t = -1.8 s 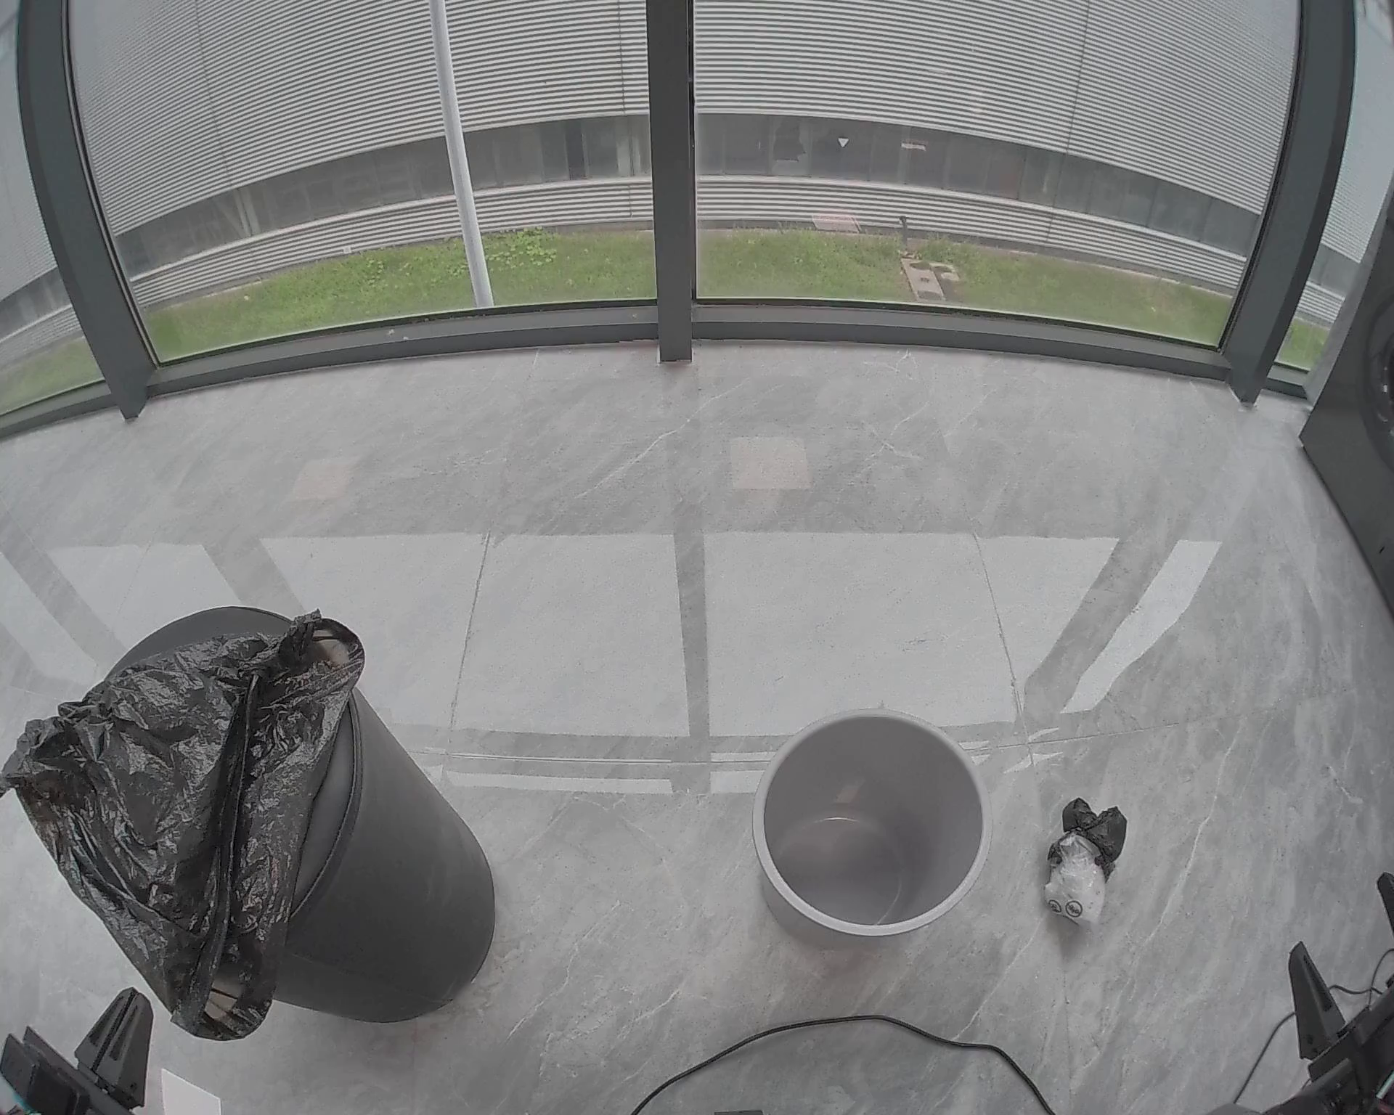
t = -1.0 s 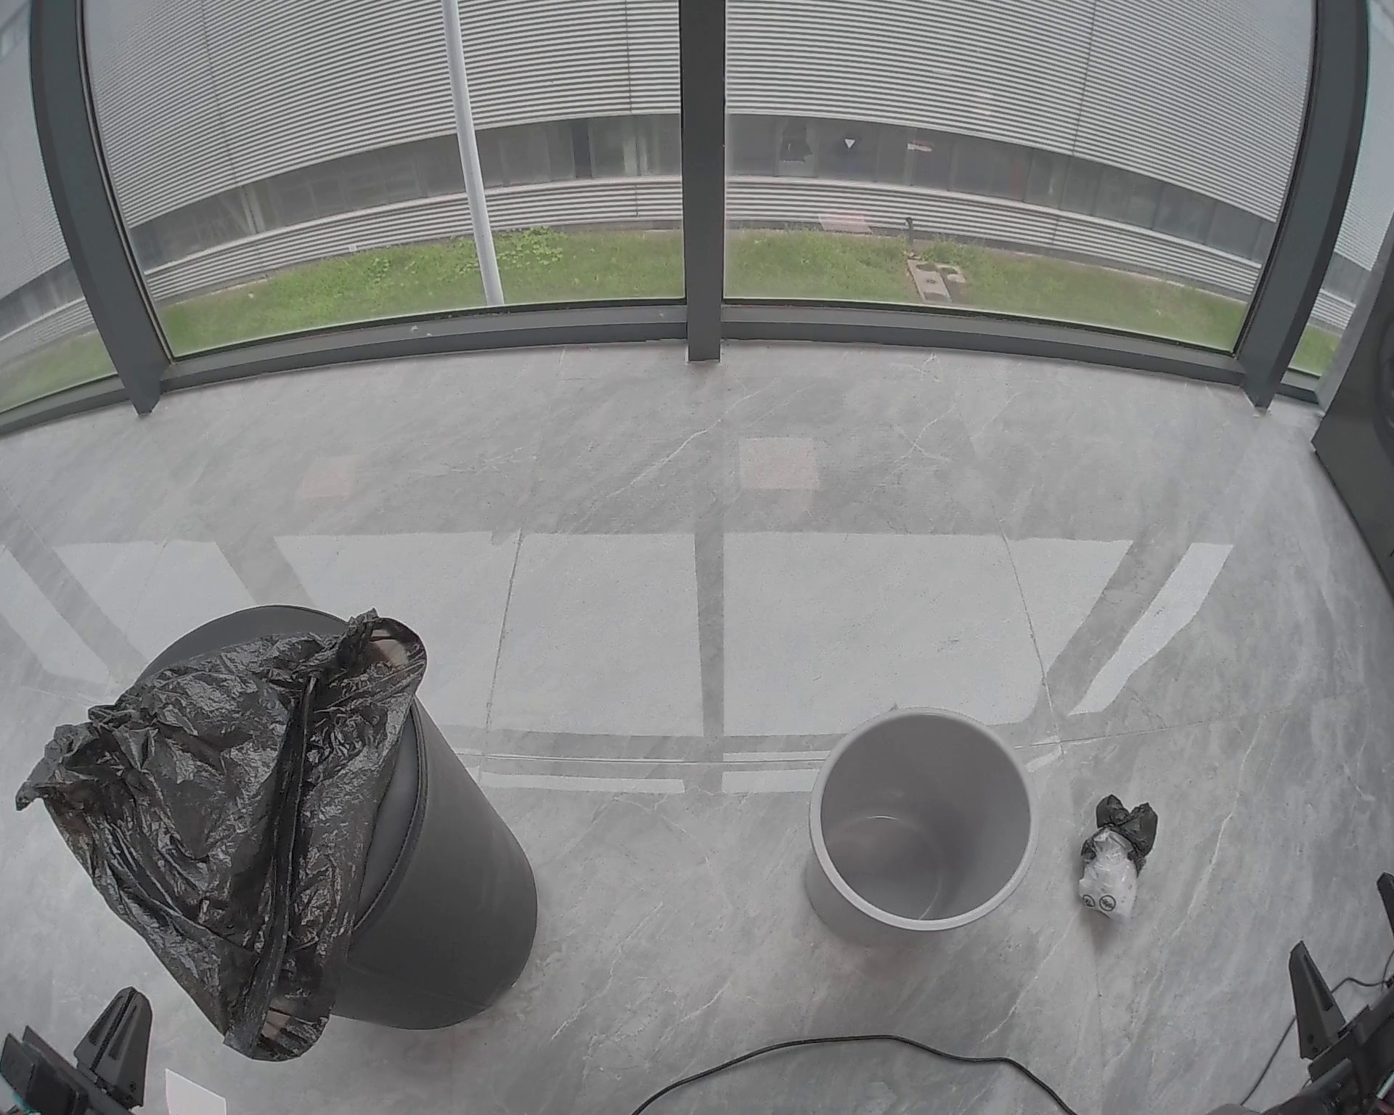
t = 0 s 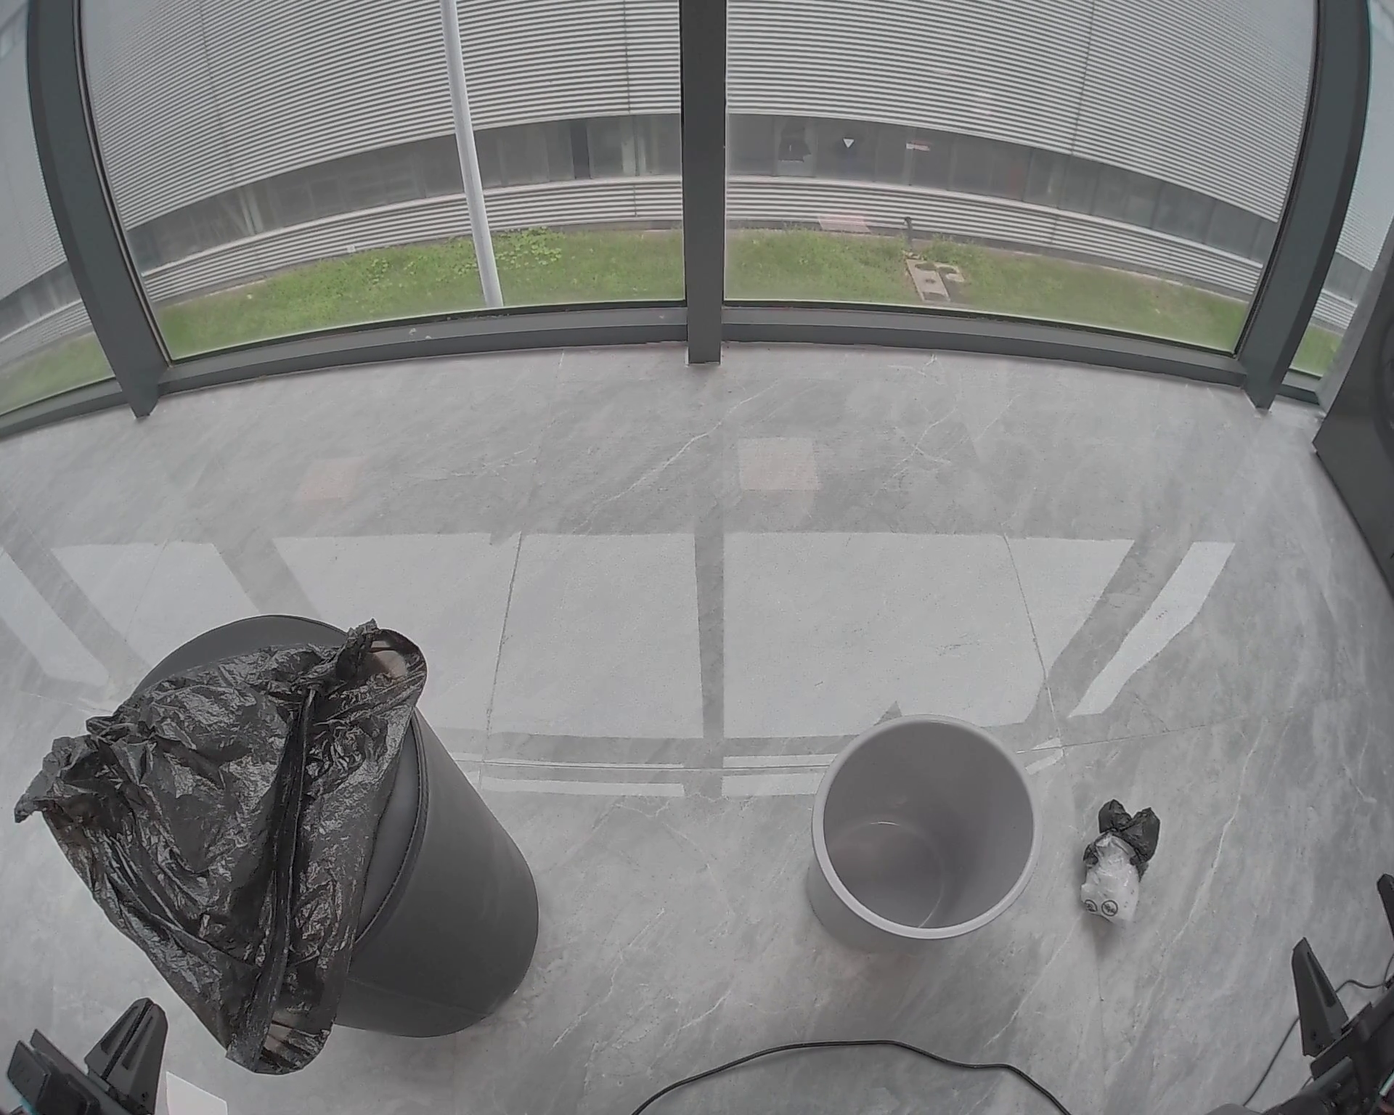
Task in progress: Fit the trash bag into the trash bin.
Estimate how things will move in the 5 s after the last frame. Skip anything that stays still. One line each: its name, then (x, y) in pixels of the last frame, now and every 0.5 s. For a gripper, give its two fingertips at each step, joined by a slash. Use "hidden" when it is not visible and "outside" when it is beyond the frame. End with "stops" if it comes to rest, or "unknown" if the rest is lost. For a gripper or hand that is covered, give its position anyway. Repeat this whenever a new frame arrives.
black plastic trash bag: (235, 830) (296, 841) (340, 847) (383, 852) stops
robot's left gripper: (156, 1007)/(162, 1011) (155, 1007)/(161, 1011) (146, 999)/(152, 1003) (75, 938)/(81, 943) (150, 767)/(154, 776) (463, 779)/(469, 786) (527, 822)/(542, 834) (487, 786)/(603, 883) (482, 782)/(595, 869) (446, 808)/(555, 886) (440, 806)/(549, 880)

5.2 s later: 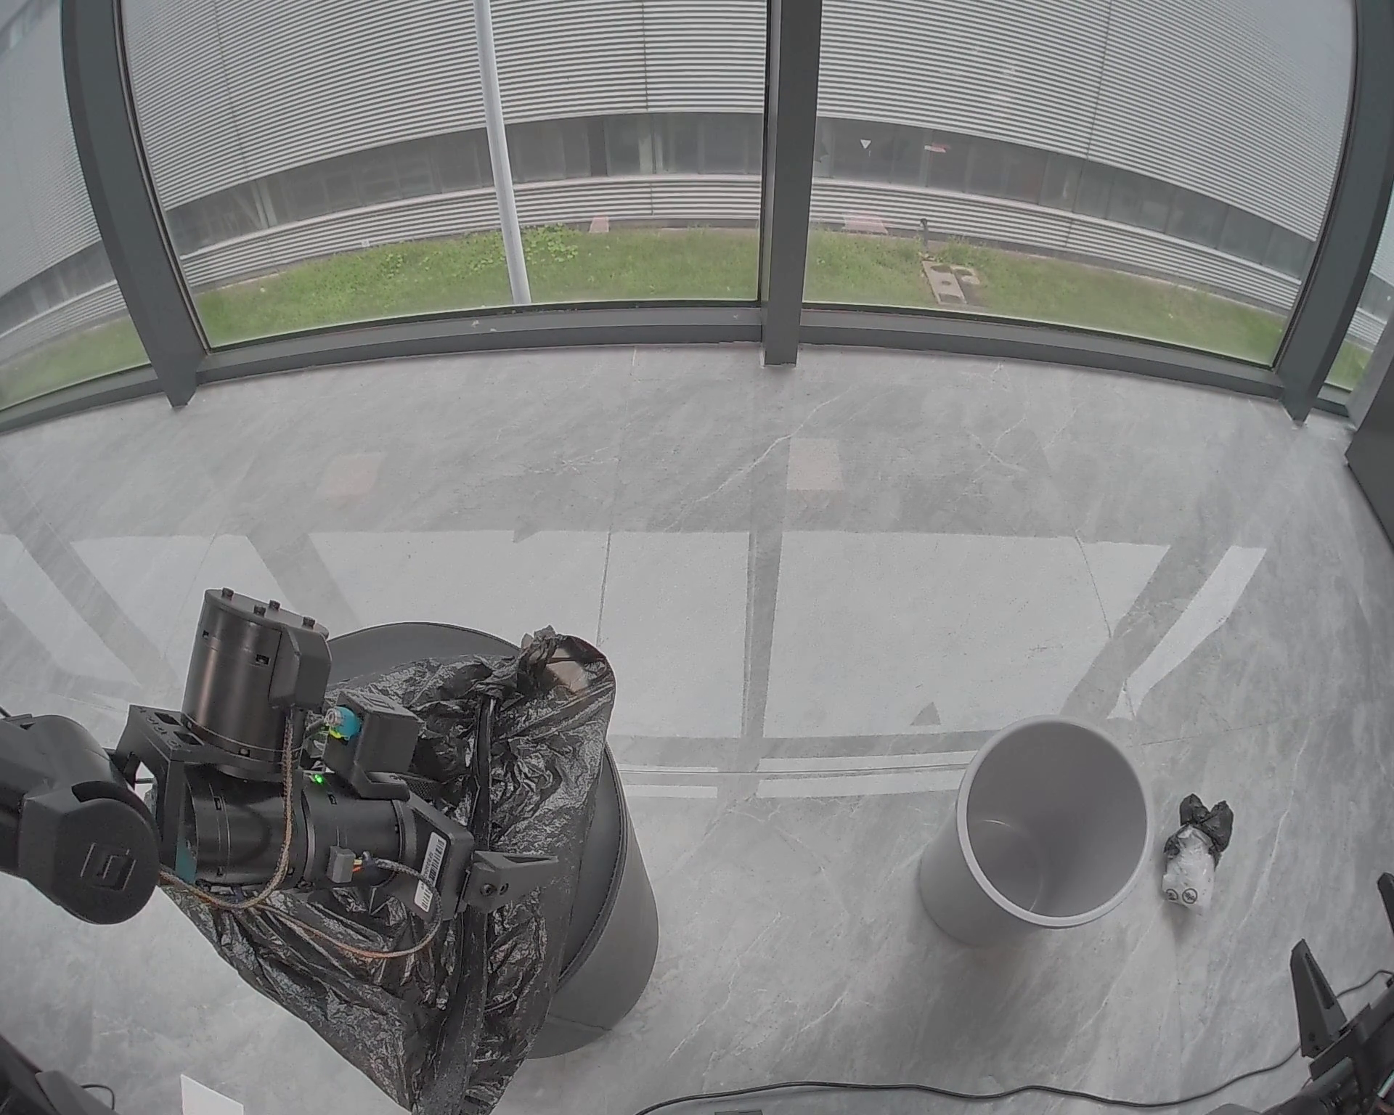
robot's left gripper: (443, 793)/(553, 864) (436, 776)/(544, 839) (480, 819)/(485, 823) (462, 771)/(468, 774) (409, 769)/(414, 773) (381, 735)/(386, 739) (352, 730)/(357, 735) (319, 751)/(324, 757) (320, 771)/(325, 778) (338, 747)/(343, 752) (363, 775)/(368, 781)
robot's right gripper: (1312, 939)/(1390, 876) (1312, 939)/(1390, 876) (1312, 938)/(1389, 876) (1312, 938)/(1390, 876) (1308, 944)/(1386, 880) (1355, 826)/outside (1175, 535)/(1249, 481) (618, 549)/(757, 459) (478, 663)/(613, 540) (622, 758)/(749, 604) (657, 776)/(762, 619)

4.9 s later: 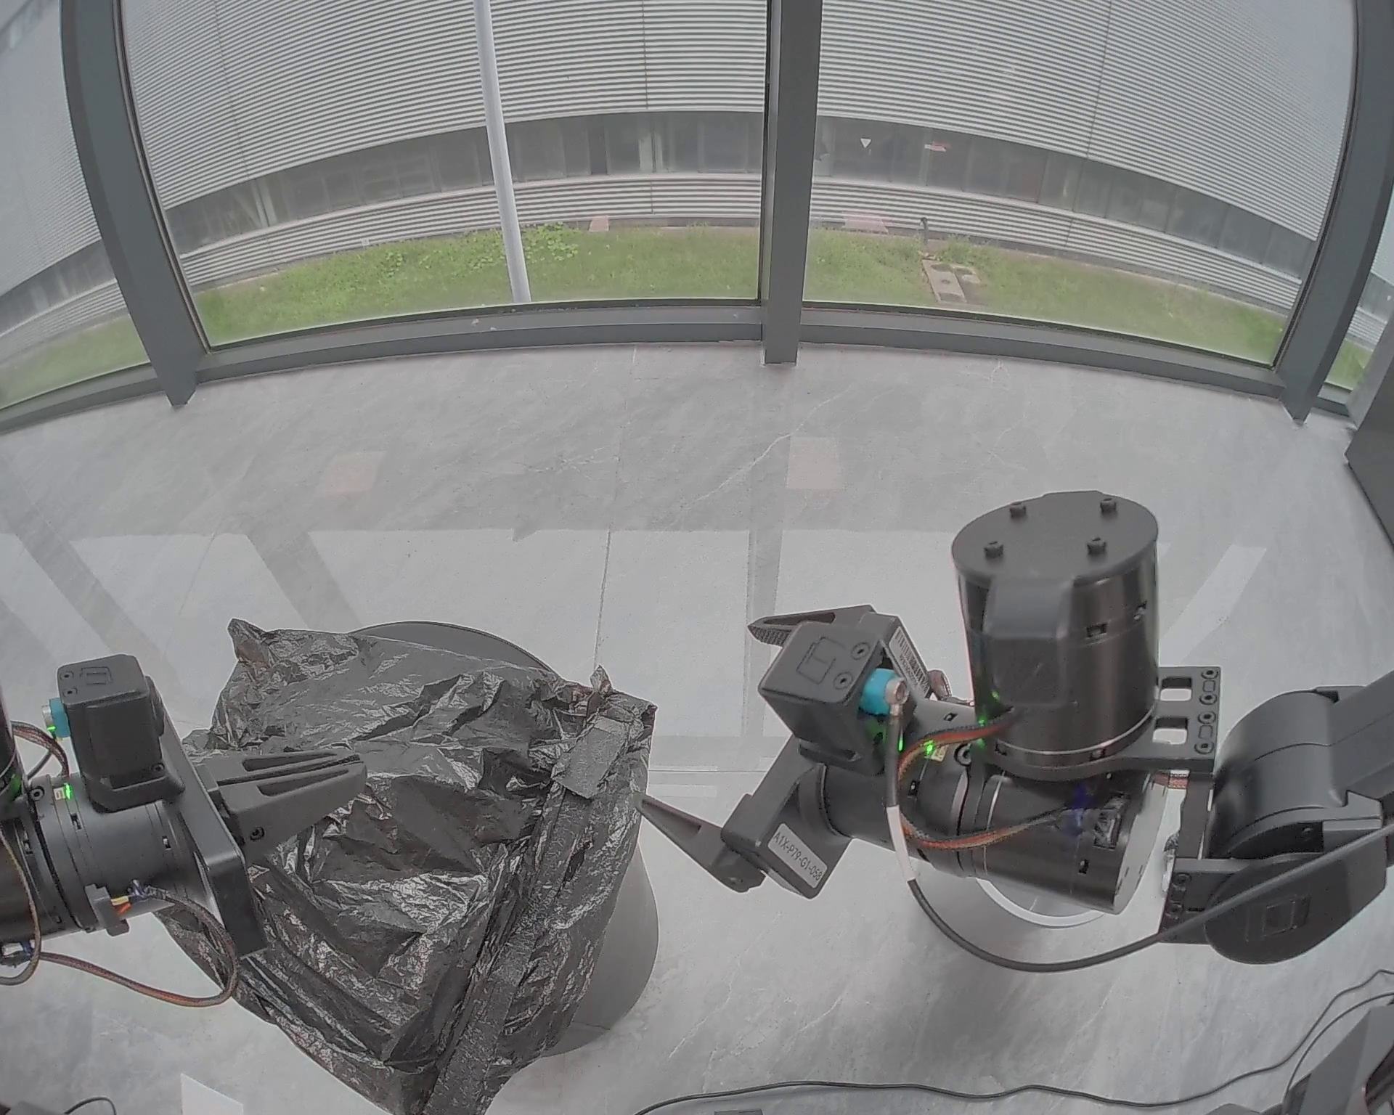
black plastic trash bag: (416, 849) (416, 849) (416, 849) (416, 849) (414, 849) (412, 849) (412, 849) (418, 854) (429, 813) (464, 691) (584, 485)
robot's left gripper: (360, 769)/(364, 775) (369, 787)/(374, 793) (367, 791)/(372, 797) (365, 798)/(370, 804) (347, 803)/(352, 809) (340, 798)/(345, 803) (340, 798)/(345, 803) (340, 806)/(345, 811) (342, 825)/(347, 831) (359, 753)/(364, 761) (367, 780)/(372, 789)
robot's right gripper: (645, 779)/(759, 621) (660, 733)/(725, 588) (635, 743)/(694, 605) (614, 757)/(667, 619) (589, 772)/(638, 633) (567, 742)/(621, 603) (580, 737)/(614, 644) (593, 694)/(595, 688) (583, 596)/(587, 590) (568, 370)/(575, 365) (756, 207)/(762, 205)

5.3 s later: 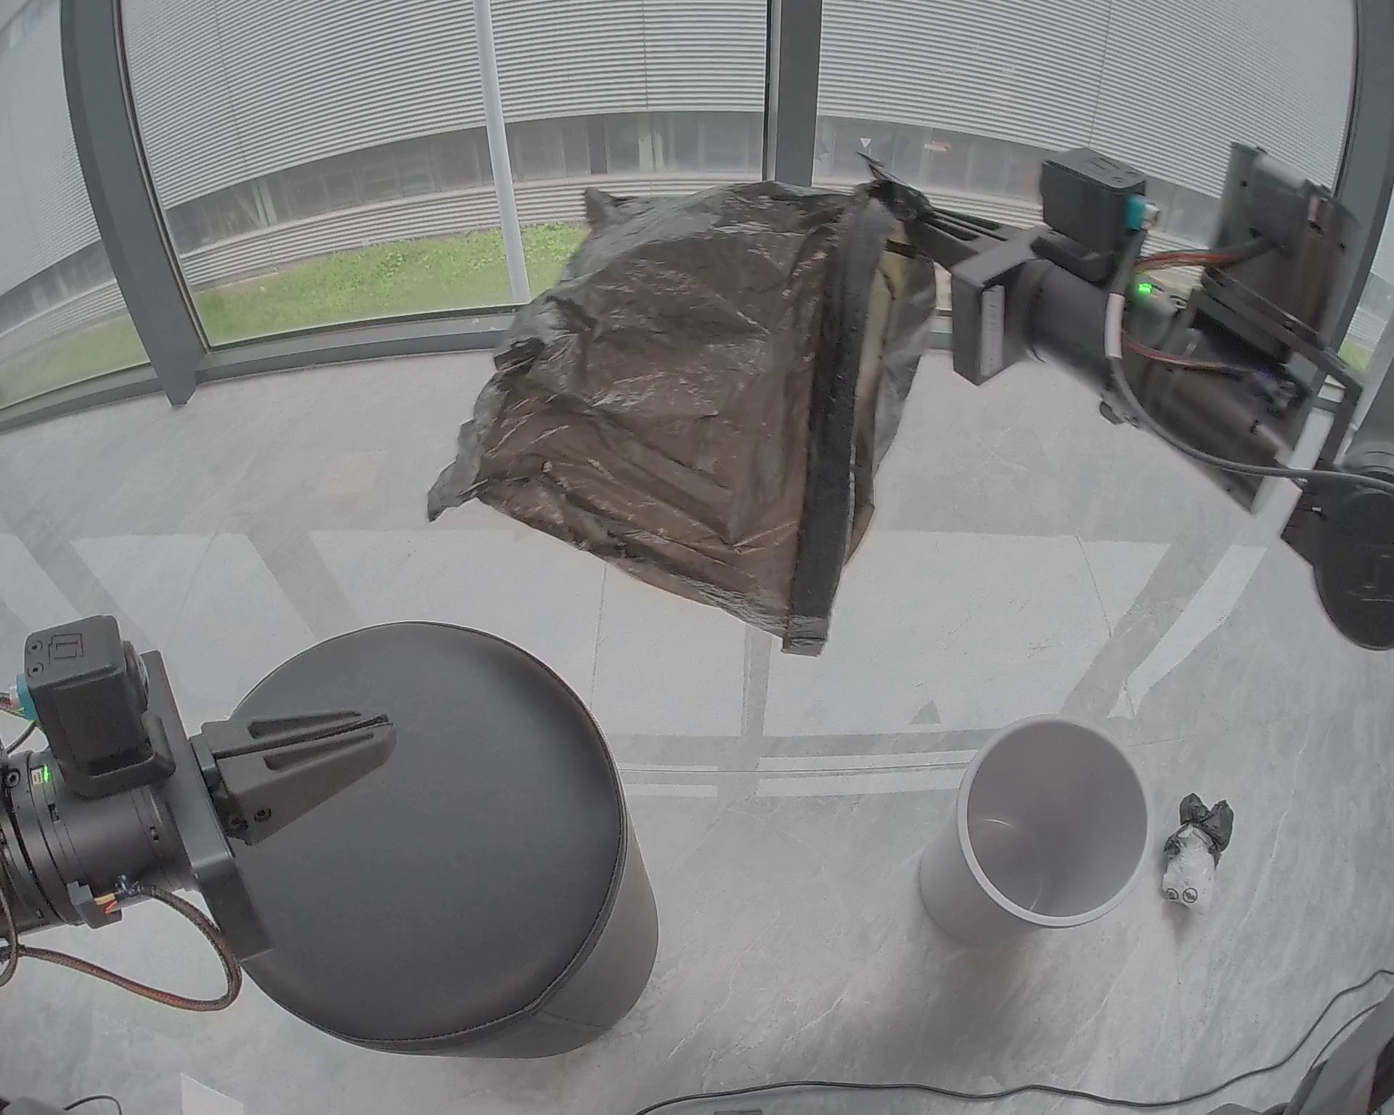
black plastic trash bag: (701, 396) (873, 422) (859, 345) (829, 302) (806, 254) (733, 213) (707, 196) (733, 196) (743, 191) (758, 255) (802, 434)
robot's left gripper: (387, 730)/(392, 738) (595, 730)/(601, 737) (847, 707)/(854, 714) (759, 633)/(892, 744) (752, 542)/(898, 614) (690, 454)/(839, 485) (632, 411)/(772, 430) (620, 390)/(759, 412) (646, 414)/(762, 440) (689, 405)/(694, 406) (702, 517)/(706, 519)
robot's right gripper: (924, 209)/(930, 207) (1086, 164)/(1091, 162) (1056, 91)/(1061, 90) (1001, 63)/(1007, 63) outside outside outside outside outside outside (990, 82)/(996, 82)

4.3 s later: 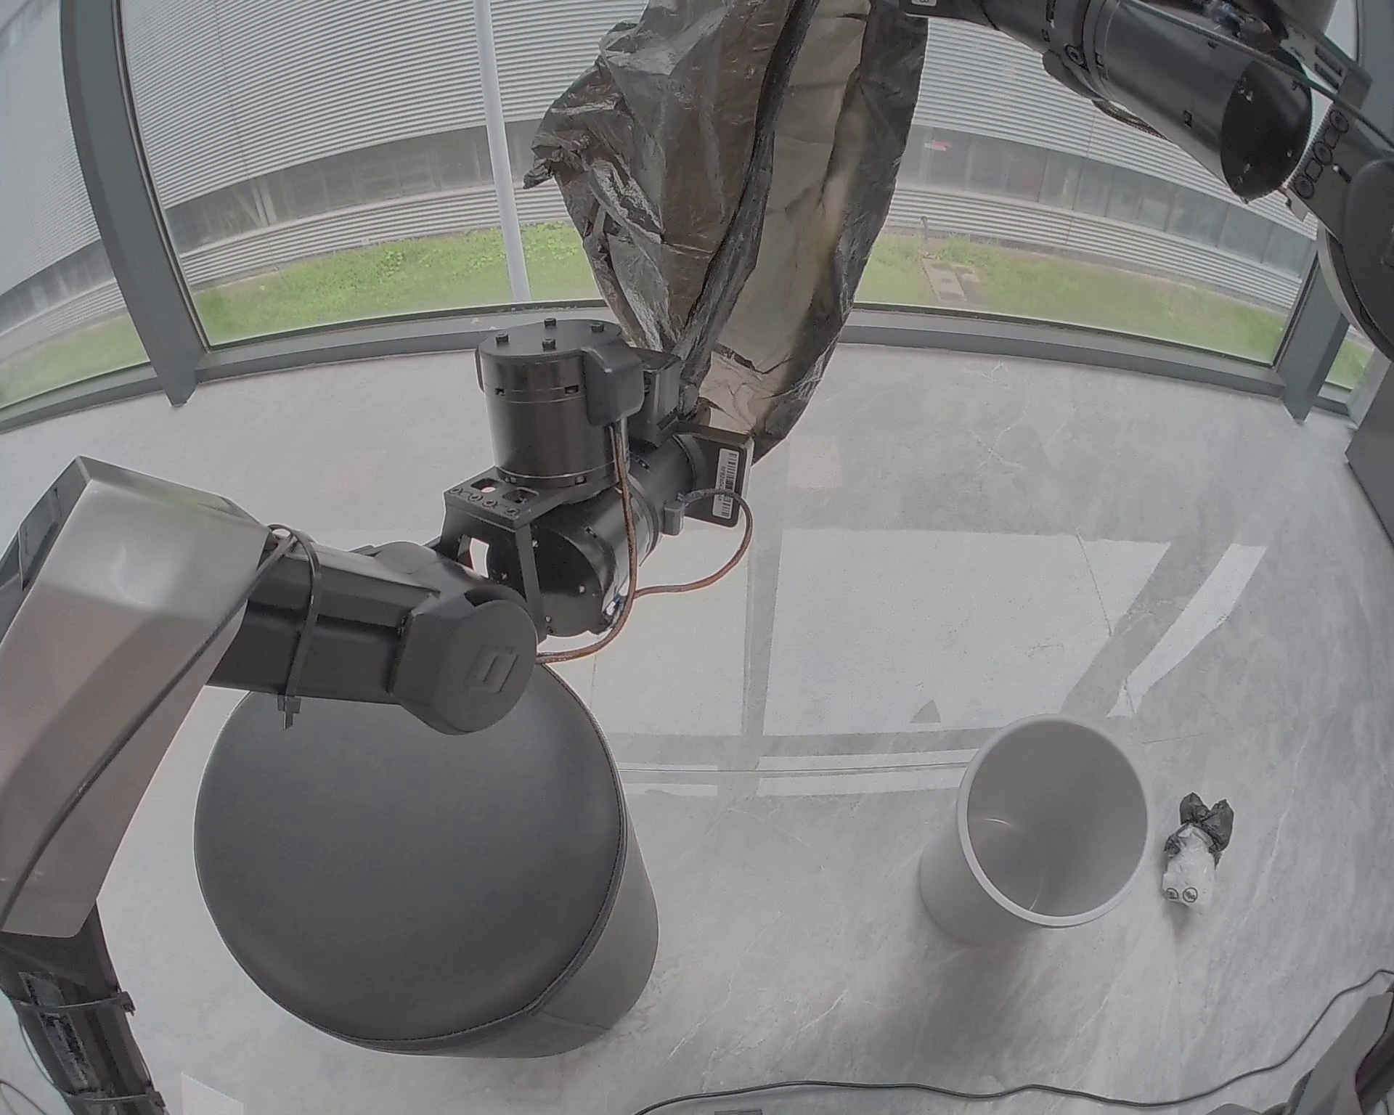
black plastic trash bag: (740, 183) (784, 362) (828, 542) (871, 721) (862, 779) (870, 823) (882, 863) (904, 909) (969, 899) (978, 872) (958, 855)
robot's left gripper: (700, 414)/(705, 416) (693, 426)/(698, 428) (685, 695)/(690, 699) (669, 790)/(673, 794) (687, 819)/(691, 823) (705, 864)/(709, 868) (750, 913)/(753, 917) (828, 951)/(831, 955) (925, 919)/(928, 922) (914, 907)/(918, 909) (896, 883)/(900, 884)
robot's right gripper: outside outside (1059, 310)/(1065, 308) (1136, 528)/(1141, 525) (1114, 652)/(1119, 648) (1114, 667)/(1119, 663) (1106, 699)/(1111, 694) (1052, 768)/(1057, 764) (1093, 754)/(1098, 750) (1136, 729)/(1141, 726) (1062, 709)/(1067, 706)

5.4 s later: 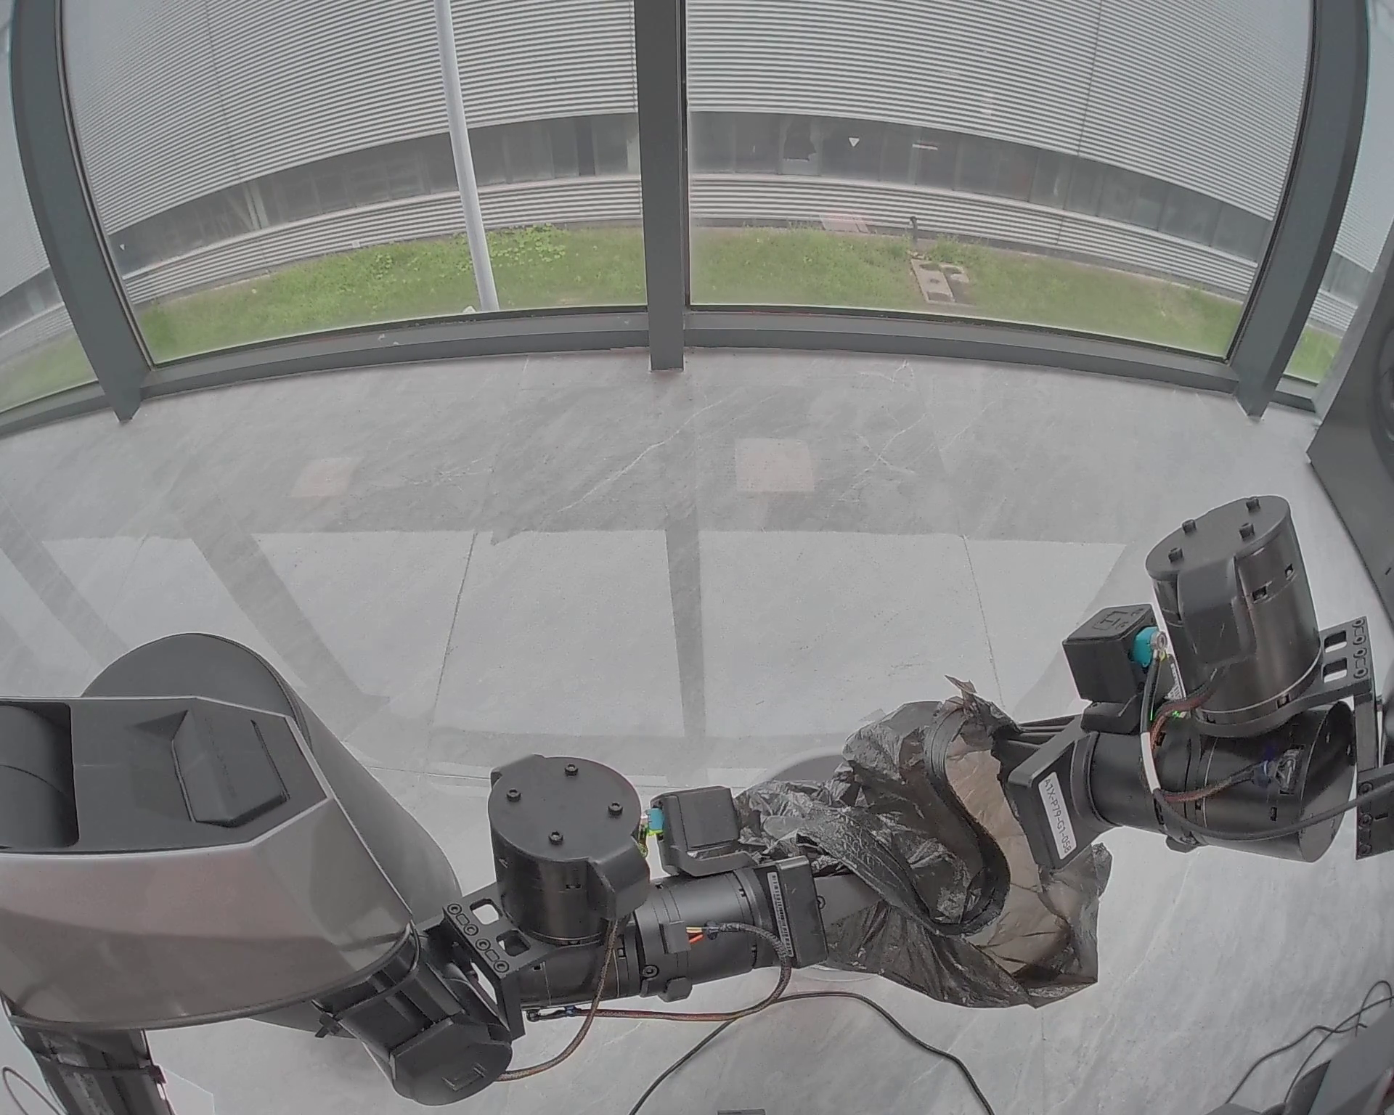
black plastic trash bag: (941, 860) (969, 867) (958, 860) (954, 838) (985, 849) (957, 862) (929, 874) (902, 886) (896, 877) (891, 868) (886, 866)
robot's left gripper: (899, 880)/(903, 880) (921, 886)/(923, 886) (912, 885)/(914, 883) (915, 861)/(918, 859) (943, 884)/(945, 882) (906, 913)/(908, 911) (849, 901)/(851, 899) (849, 884)/(851, 882) (845, 872)/(848, 870) (821, 877)/(824, 875) (822, 871)/(825, 869)
robot's right gripper: (1009, 730)/(1014, 726) (1064, 734)/(1069, 730) (1027, 703)/(1032, 699) (1026, 693)/(1031, 690) (1070, 696)/(1075, 693) (1002, 716)/(1007, 712) (840, 738)/(845, 735) (850, 766)/(856, 764) (903, 707)/(909, 707) (893, 694)/(899, 694) (824, 698)/(830, 698)

